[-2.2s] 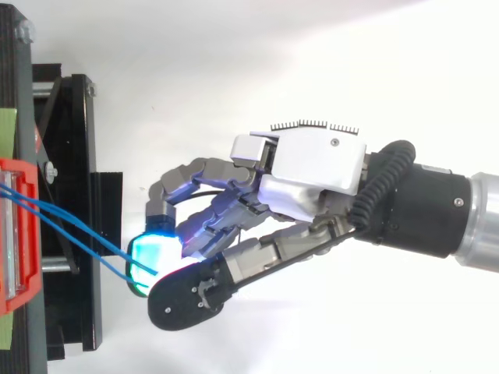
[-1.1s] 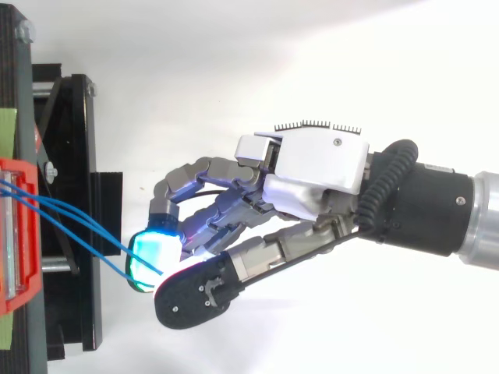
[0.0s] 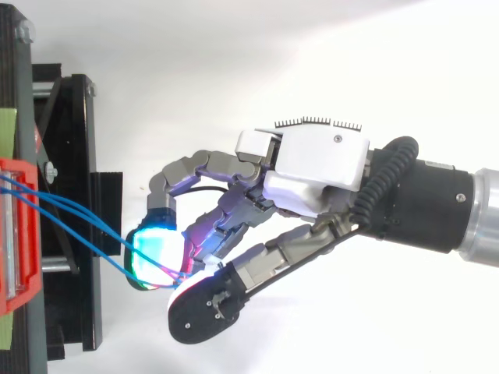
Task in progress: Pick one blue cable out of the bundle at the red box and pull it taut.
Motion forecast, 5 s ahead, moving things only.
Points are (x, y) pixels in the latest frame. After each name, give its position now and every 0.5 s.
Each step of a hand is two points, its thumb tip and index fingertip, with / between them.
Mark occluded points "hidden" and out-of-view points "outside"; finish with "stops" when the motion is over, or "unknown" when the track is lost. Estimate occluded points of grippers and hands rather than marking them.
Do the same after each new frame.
blue cable: (129, 245) (129, 239) (129, 241) (129, 242) (129, 239) (129, 237) (129, 236) (129, 235) (129, 238) (128, 245) (125, 246)
blue cable: (122, 270) (125, 262) (125, 263) (125, 266) (123, 271) (123, 272) (123, 271) (123, 270) (122, 272) (120, 278) (119, 280)
blue cable: (126, 242) (127, 237) (127, 239) (127, 239) (127, 236) (127, 231) (127, 229) (128, 227) (127, 230) (124, 238) (122, 241)
five-fingered robot hand: (176, 328)/(152, 283) (164, 304)/(161, 280) (164, 308)/(165, 282) (178, 331)/(165, 285) (165, 312)/(159, 285) (162, 306)/(159, 285) (160, 302)/(159, 285) (158, 297)/(158, 284) (159, 304)/(155, 284) (164, 318)/(147, 285) (154, 295)/(145, 285)

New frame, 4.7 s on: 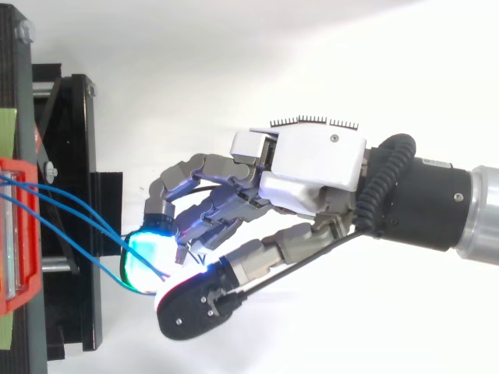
blue cable: (127, 249) (125, 247) (125, 247) (124, 251) (123, 256) (123, 257) (123, 258) (123, 258) (123, 255) stops
blue cable: (119, 280) (119, 280) (109, 262) (99, 247) (94, 242) (94, 244) (94, 246) (94, 247) (94, 245) stops
five-fingered robot hand: (166, 324)/(144, 286) (152, 293)/(145, 286) (151, 294)/(146, 285) (154, 304)/(144, 285) (158, 317)/(140, 285) (162, 325)/(138, 283) (157, 320)/(140, 285) (153, 316)/(142, 289) (151, 309)/(142, 288) (150, 302)/(141, 288) (147, 300)/(142, 287)

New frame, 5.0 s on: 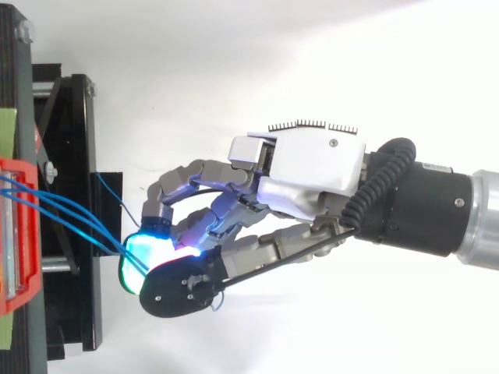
five-fingered robot hand: (147, 300)/(142, 287) (139, 274)/(146, 289) (144, 280)/(147, 288) (154, 304)/(148, 289) (164, 329)/(148, 290) (164, 332)/(148, 291) (161, 330)/(147, 292) (163, 332)/(143, 290) (170, 336)/(134, 285) (161, 319)/(136, 284) (168, 328)/(145, 285)

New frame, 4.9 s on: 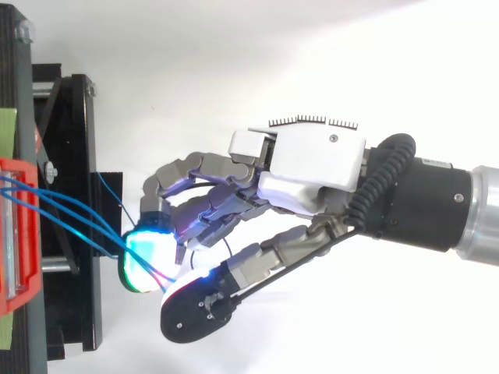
blue cable: (125, 248) (126, 246) (126, 245) (127, 244) (127, 242) (127, 240) (127, 239) (127, 239) (127, 236) stops
blue cable: (121, 240) (121, 241) (121, 241) (122, 242) (120, 247) (114, 232) (108, 199) (107, 199) (100, 197) stops
five-fingered robot hand: (168, 328)/(144, 284) (167, 329)/(148, 285) (166, 330)/(151, 286) (165, 330)/(154, 288) (162, 326)/(156, 288) (160, 322)/(158, 288) (159, 319)/(158, 288) (158, 316)/(158, 286) (156, 312)/(154, 279) (152, 305)/(154, 277) (148, 298)/(153, 275)

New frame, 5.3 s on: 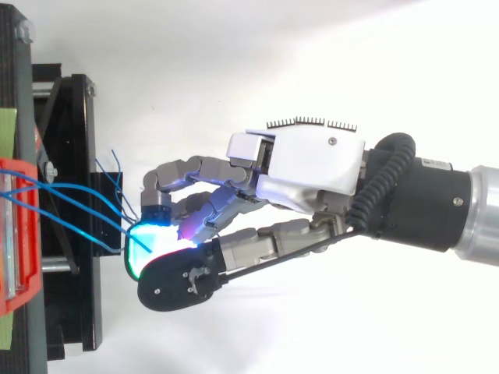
five-fingered robot hand: (145, 293)/(150, 275) (144, 291)/(150, 273) (147, 298)/(151, 274) (148, 302)/(149, 278) (151, 314)/(146, 282) (144, 303)/(143, 280) (137, 292)/(141, 278) (135, 286)/(135, 274) (138, 297)/(140, 276) (140, 301)/(142, 278) (142, 306)/(144, 280)

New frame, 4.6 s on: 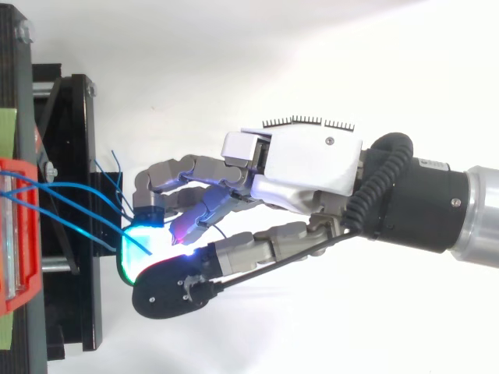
blue cable: (125, 235) (126, 238) (126, 241) (127, 236) (127, 231) (128, 230) (128, 230) (129, 230) (129, 230) (129, 220) (129, 203)
five-fingered robot hand: (140, 302)/(142, 278) (142, 307)/(144, 281) (145, 312)/(147, 284) (148, 306)/(152, 277) (151, 299)/(156, 271) (152, 299)/(157, 270) (153, 301)/(157, 271) (151, 301)/(154, 270) (150, 301)/(152, 269) (150, 287)/(151, 258) (158, 263)/(156, 241)

